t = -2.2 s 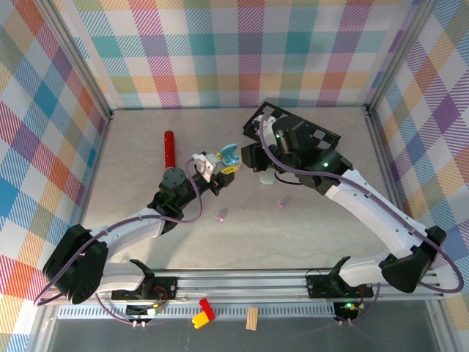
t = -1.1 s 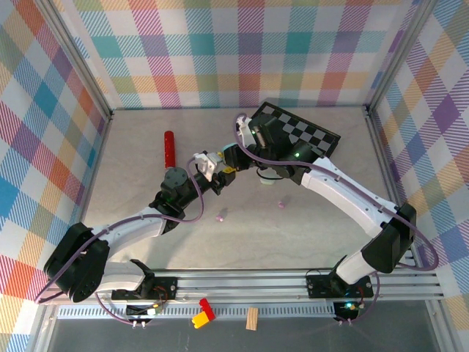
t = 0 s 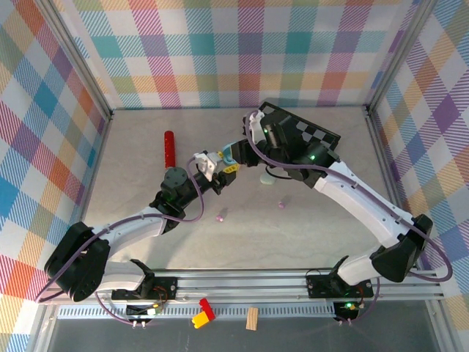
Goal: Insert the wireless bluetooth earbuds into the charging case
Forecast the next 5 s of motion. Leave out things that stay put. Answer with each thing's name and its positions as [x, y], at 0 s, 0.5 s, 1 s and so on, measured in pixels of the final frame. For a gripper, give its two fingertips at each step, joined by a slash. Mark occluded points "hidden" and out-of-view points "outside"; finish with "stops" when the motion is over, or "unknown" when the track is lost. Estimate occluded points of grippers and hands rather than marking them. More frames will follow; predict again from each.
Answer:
blue charging case: [231, 153] [230, 155] [230, 158] [234, 155] [235, 154] [253, 159] [285, 175] [297, 188] [299, 191] stops
robot's left gripper: [230, 156]/[238, 164] [230, 157]/[237, 166] [229, 157]/[236, 165] [233, 155]/[240, 164] [236, 151]/[243, 161] [232, 147]/[247, 169] [242, 169]/[251, 196] [246, 175]/[252, 201] [220, 160]/[237, 176] [212, 159]/[232, 165] [216, 173]/[232, 178]
robot's right gripper: [233, 148]/[241, 146] [224, 141]/[230, 138] [233, 152]/[247, 147] [242, 151]/[252, 155] [234, 150]/[238, 156] [245, 150]/[248, 154] [294, 173]/[296, 178] [296, 185]/[300, 190] [304, 173]/[316, 186] [291, 171]/[306, 180] [292, 173]/[308, 181]

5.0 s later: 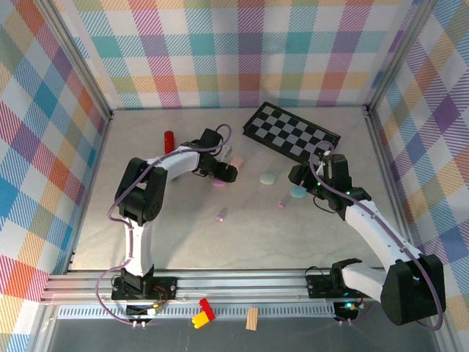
purple charging case: [221, 181] hidden hidden hidden hidden [254, 187] [255, 189] [255, 189] [258, 179] [262, 165] [259, 163]
robot's left gripper: [216, 173]/[232, 178] [216, 185]/[232, 189] [218, 182]/[230, 189] [220, 187]/[227, 192] [241, 178]/[246, 186] [254, 187]/[256, 197] [254, 188]/[256, 198] [253, 187]/[256, 196] [245, 173]/[256, 199] [235, 159]/[249, 183] [249, 156]/[257, 181]
robot's right gripper: [292, 173]/[308, 181] [292, 173]/[307, 181] [291, 176]/[306, 184] [290, 177]/[305, 185] [275, 179]/[287, 186] [260, 180]/[269, 186] [257, 186]/[262, 189] [256, 186]/[259, 188] [261, 178]/[263, 179] [269, 159]/[269, 162] [269, 157]/[268, 160]

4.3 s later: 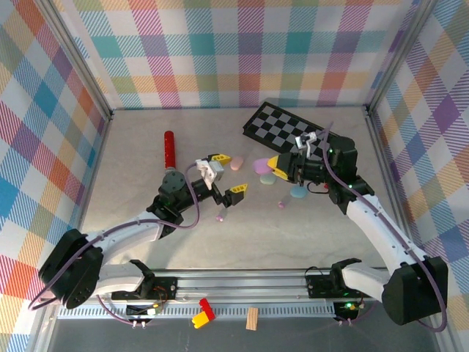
purple charging case: [263, 166] [260, 164] [257, 162] [256, 161] [255, 160] [255, 161] [255, 163] [252, 166] [247, 166] stops
robot's left gripper: [232, 161]/[247, 184] [242, 158]/[252, 183] [256, 155]/[261, 176] [259, 159]/[261, 175] [259, 159]/[262, 174] [259, 158]/[261, 171] [260, 160]/[261, 170] [253, 165]/[254, 175] [250, 165]/[251, 174] stops
robot's right gripper: [268, 164]/[269, 167] [271, 156]/[270, 159] [265, 159]/[263, 162] [264, 157]/[263, 161] [264, 157]/[263, 161] [263, 158]/[262, 161] [264, 154]/[262, 164] [266, 151]/[274, 153] [246, 175]/[261, 161] [246, 170]/[264, 154] [245, 157]/[265, 143]

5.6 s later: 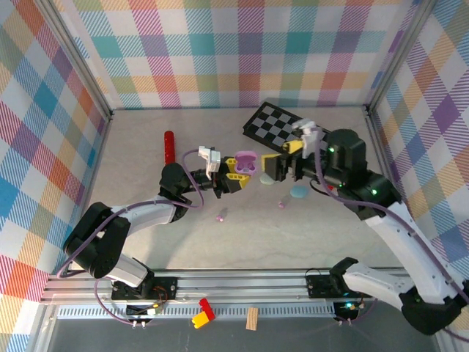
purple charging case: [245, 163] [241, 161] [239, 162] [238, 163] [237, 164] [237, 165] [237, 165] [236, 167] [236, 168] stops
purple earbud: [281, 205] [281, 205] [281, 205] [281, 204] [280, 203] [280, 202] [279, 202] [278, 202] [279, 199] [277, 188] [263, 176]
robot's left gripper: [248, 166]/[249, 175] [243, 164]/[244, 173] [242, 164]/[244, 173] [241, 166]/[242, 175] [240, 167]/[241, 176] [239, 168]/[241, 177] [239, 168]/[241, 177] [238, 170]/[239, 179] [238, 170]/[239, 180] [238, 173]/[240, 183] [239, 174]/[241, 183]
robot's right gripper: [264, 157]/[284, 146] [284, 183]/[299, 192] [271, 196]/[281, 209] [270, 195]/[281, 207] [271, 188]/[284, 200] [275, 189]/[286, 199] [276, 195]/[284, 203] [277, 199]/[282, 204] [279, 199]/[281, 202] [278, 188]/[282, 189] [265, 173]/[270, 170]

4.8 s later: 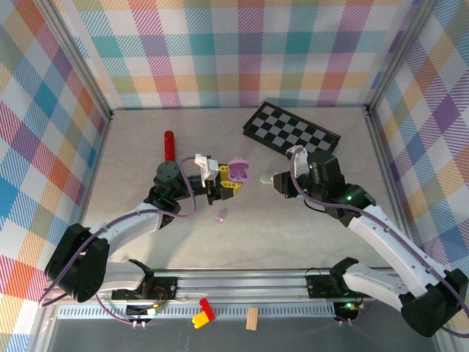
purple charging case: [238, 171] [238, 171] [239, 171] [238, 170] [235, 167] [230, 162] [217, 152] [206, 144] stops
purple earbud: [273, 179] [252, 173] [246, 173] [243, 173] [239, 171] [234, 167] [221, 156] [211, 147] stops
robot's left gripper: [239, 174]/[241, 183] [240, 174]/[241, 183] [240, 174]/[241, 183] [240, 174]/[241, 183] [239, 174]/[241, 183] [231, 165]/[234, 173] [211, 148]/[215, 156] stops
robot's right gripper: [273, 178]/[278, 176] [254, 171]/[259, 167] [246, 174]/[250, 170] [244, 178]/[249, 173] [244, 176]/[254, 165] [265, 176]/[277, 172] [237, 205]/[248, 205] [215, 205]/[223, 204] [211, 217]/[218, 214] [214, 221]/[219, 218] [216, 219]/[219, 218]

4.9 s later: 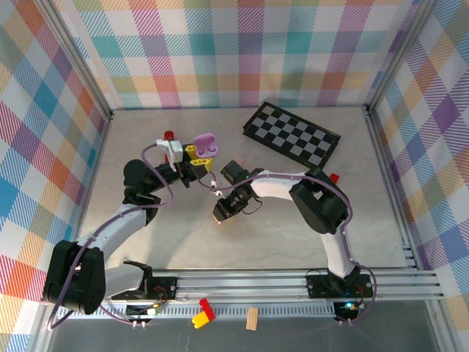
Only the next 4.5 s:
purple charging case: [206, 146] [204, 145] [216, 149] [238, 157] [252, 159] [257, 158] [259, 157] stops
purple earbud: [211, 149] [210, 148] [221, 151] [243, 159] hidden hidden hidden hidden [265, 164] hidden
purple earbud: [219, 221] [228, 216] hidden hidden hidden hidden hidden [256, 164] [257, 166] hidden
robot's left gripper: [208, 149]/[212, 157] [207, 148]/[211, 156] [217, 152]/[223, 160] [238, 162]/[244, 170] [254, 163]/[259, 171] [257, 161]/[262, 169] [258, 160]/[263, 169] [259, 161]/[264, 170] [261, 164]/[266, 173] [260, 158]/[266, 167]
robot's right gripper: [216, 220]/[219, 218] [226, 211]/[229, 210] [256, 175]/[260, 175] [257, 157]/[261, 156] [254, 159]/[258, 157] [253, 159]/[257, 158] [252, 159]/[257, 158] [261, 154]/[267, 152] [257, 148]/[262, 147] [264, 151]/[277, 150]

